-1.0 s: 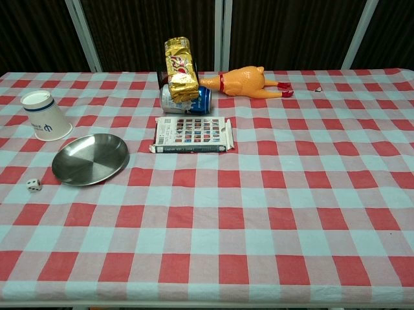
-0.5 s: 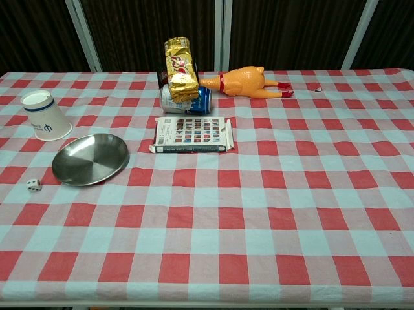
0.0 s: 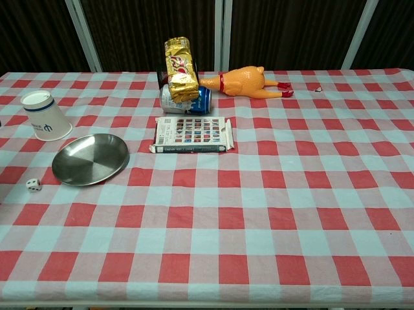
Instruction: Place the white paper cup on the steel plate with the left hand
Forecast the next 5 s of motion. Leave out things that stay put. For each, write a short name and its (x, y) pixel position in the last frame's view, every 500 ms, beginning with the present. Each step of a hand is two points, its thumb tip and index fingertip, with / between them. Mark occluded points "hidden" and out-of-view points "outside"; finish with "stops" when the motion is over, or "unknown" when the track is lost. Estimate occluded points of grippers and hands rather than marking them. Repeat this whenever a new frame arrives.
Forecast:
white paper cup: (46, 116) (46, 116) (46, 116) (46, 116) (46, 116) (46, 116) (46, 116) (50, 114) (52, 112) (60, 102) (81, 126)
white die: (34, 185) (34, 185) (34, 185) (36, 183) (75, 152) (85, 154) (88, 155) (89, 155) (89, 155) (89, 155) hidden
left robot hand: outside (43, 187)/(54, 163) (32, 194)/(38, 176) (36, 189)/(36, 174) (75, 158)/(76, 143) (65, 143)/(74, 121) (20, 122)/(21, 94) (34, 114)/(30, 91) (47, 113)/(41, 90) (55, 102)/(48, 79) (74, 128)/(74, 100)

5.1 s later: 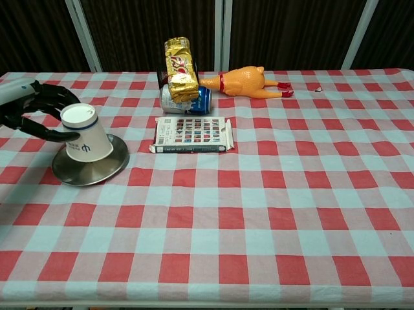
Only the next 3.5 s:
white paper cup: (85, 133) (81, 137) (87, 145) (82, 145) (71, 137) (75, 139) (84, 146) (85, 154)
steel plate: (90, 160) (90, 160) (88, 159) (82, 157) (81, 157) (84, 158) (85, 160) (87, 162)
left robot hand: (78, 136)/(80, 105) (76, 141)/(76, 111) (81, 148)/(81, 118) (75, 149)/(74, 119) (66, 139)/(62, 112) (69, 142)/(67, 114) (77, 150)/(76, 120) (78, 158)/(79, 126)

